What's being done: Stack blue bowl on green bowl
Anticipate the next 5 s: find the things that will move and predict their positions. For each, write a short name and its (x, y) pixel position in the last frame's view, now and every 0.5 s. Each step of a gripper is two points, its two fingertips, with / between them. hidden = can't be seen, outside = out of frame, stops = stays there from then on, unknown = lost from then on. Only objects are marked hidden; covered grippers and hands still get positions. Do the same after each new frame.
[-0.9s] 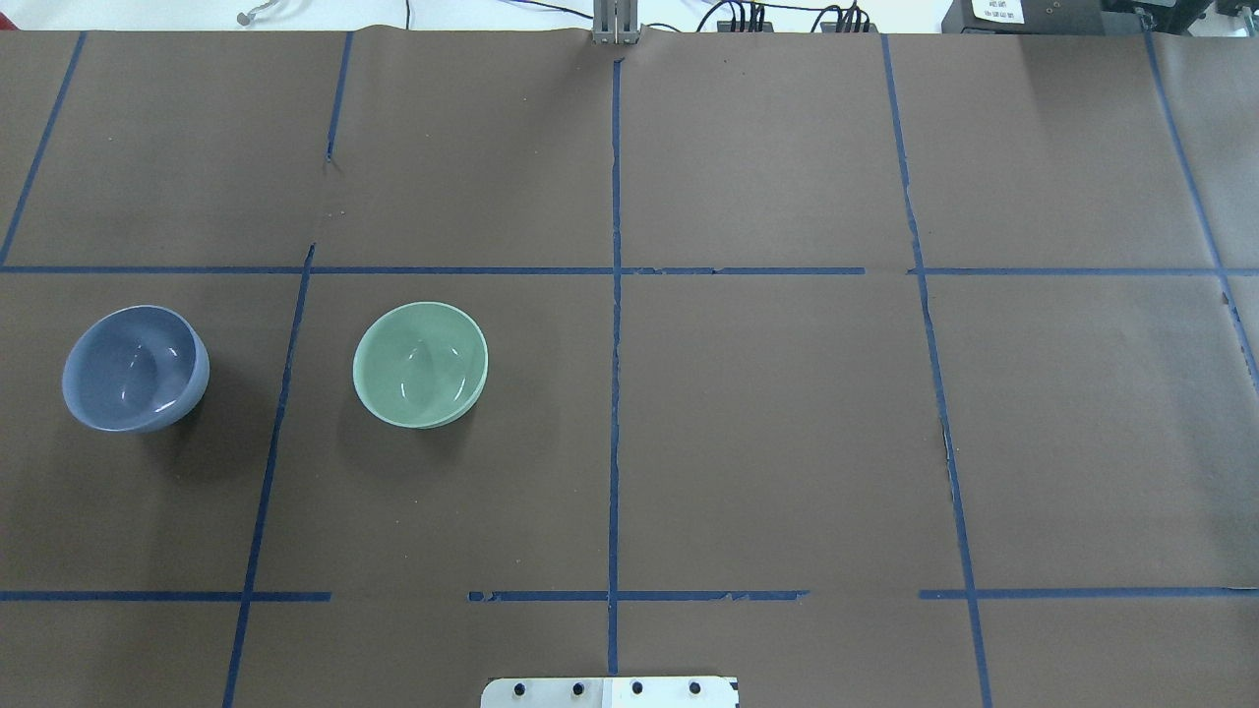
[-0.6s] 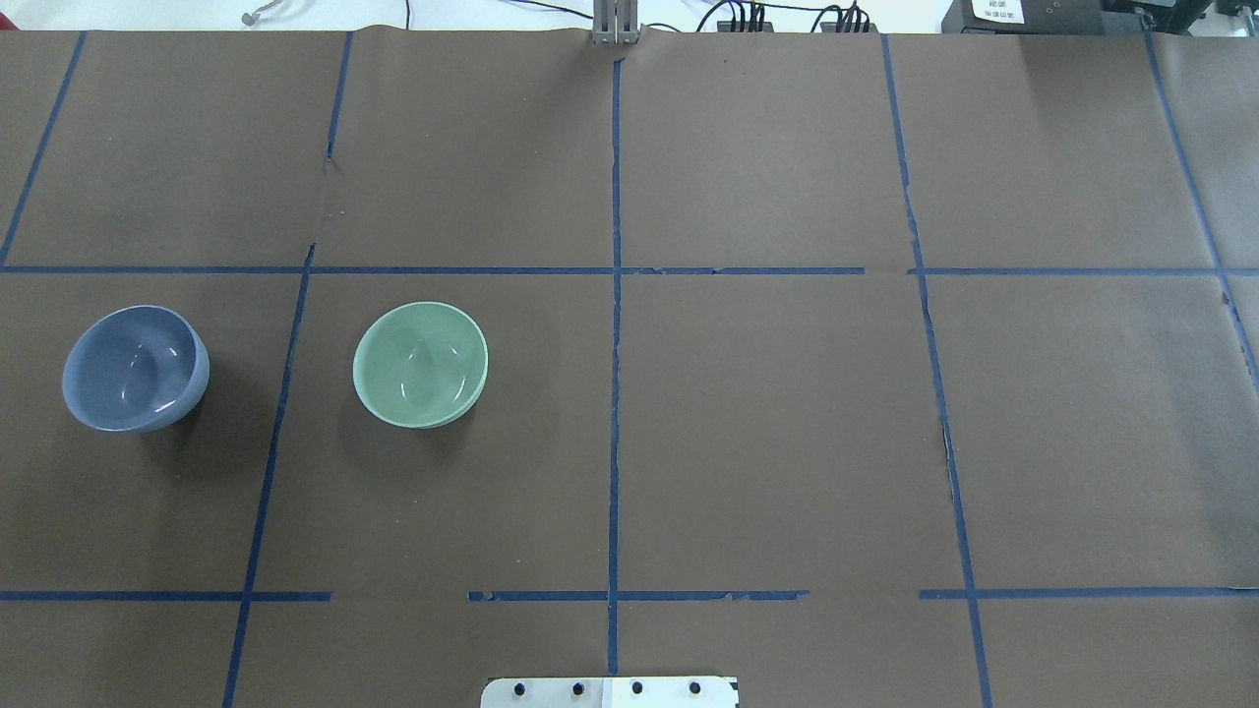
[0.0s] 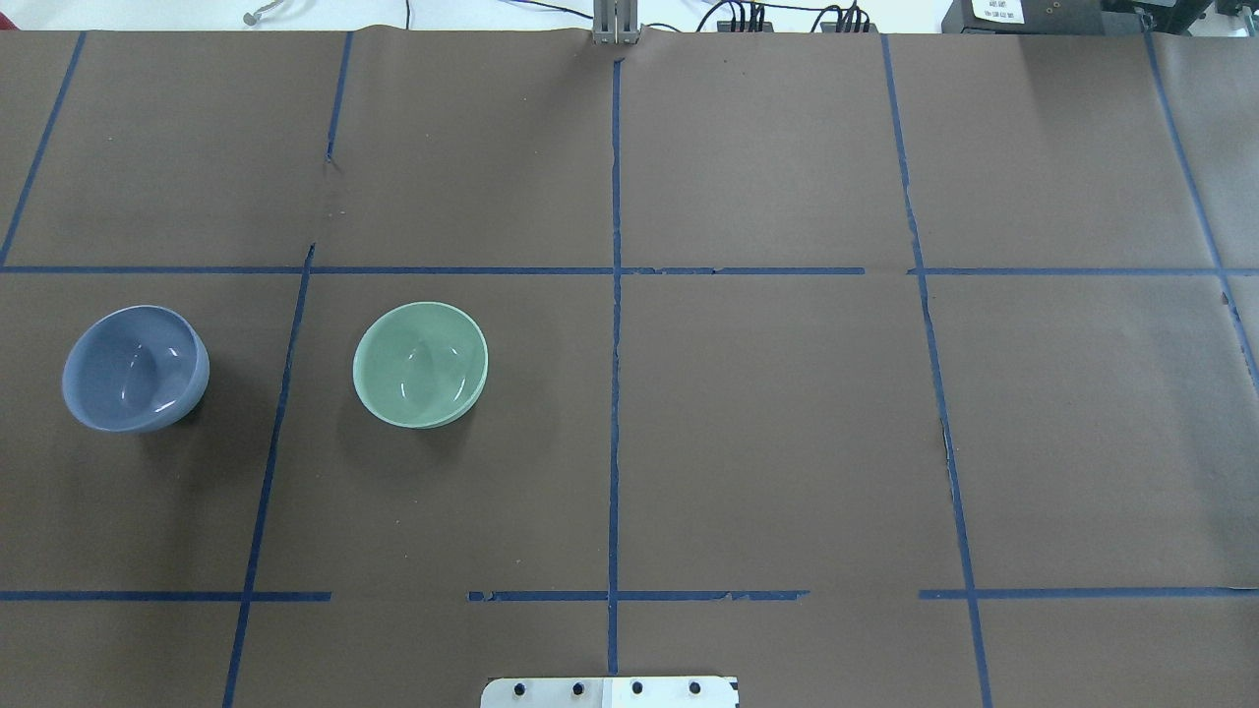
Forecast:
blue bowl: (136, 368) (136, 368) (136, 368) (136, 368) (136, 368) (136, 368) (132, 372) (58, 311) (94, 275) (231, 279) (340, 286)
robot's left gripper: outside outside outside (4, 353)/(79, 348) (34, 382)/(107, 379) (55, 389)/(106, 387) (81, 382)/(85, 382) outside outside (96, 268)/(101, 267) (298, 315)/(302, 314)

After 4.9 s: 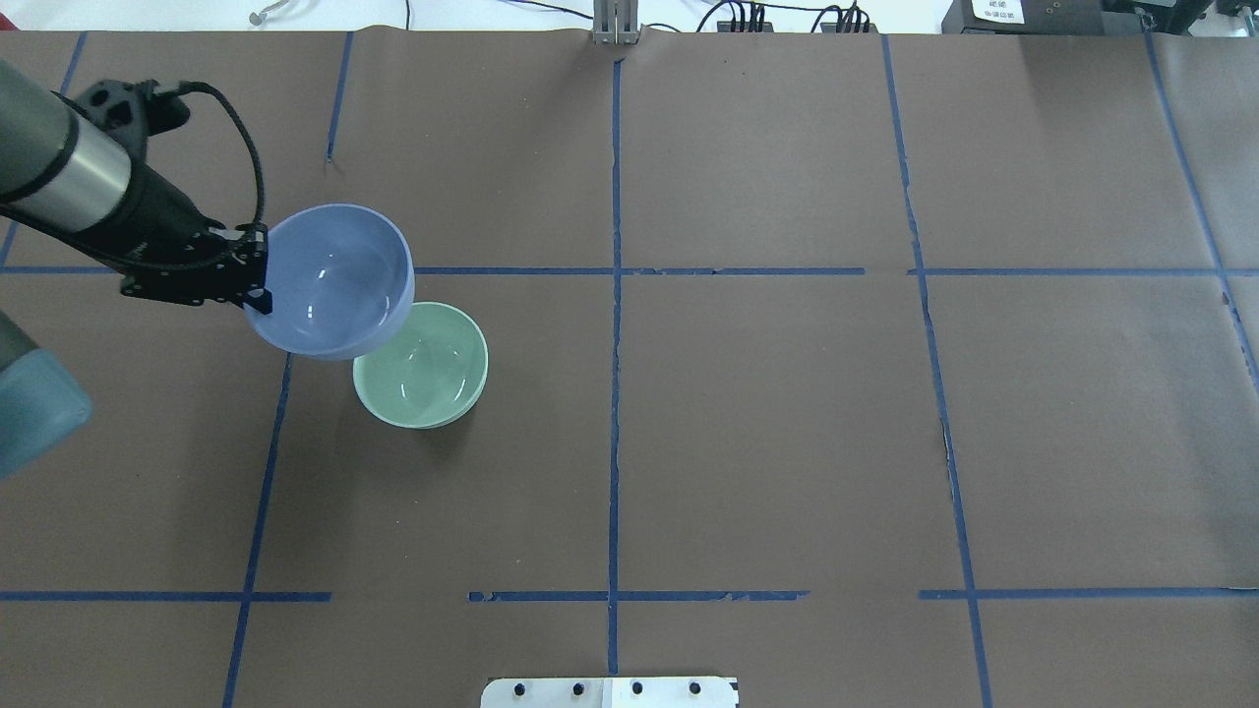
blue bowl: (328, 281) (368, 300) (399, 323) (413, 357) stops
robot's left gripper: (262, 304)/(266, 303) (331, 329)/(335, 328) (336, 335)/(341, 334) (303, 339)/(368, 322) (252, 276)/(328, 265) (80, 156)/(160, 175) outside outside outside stops

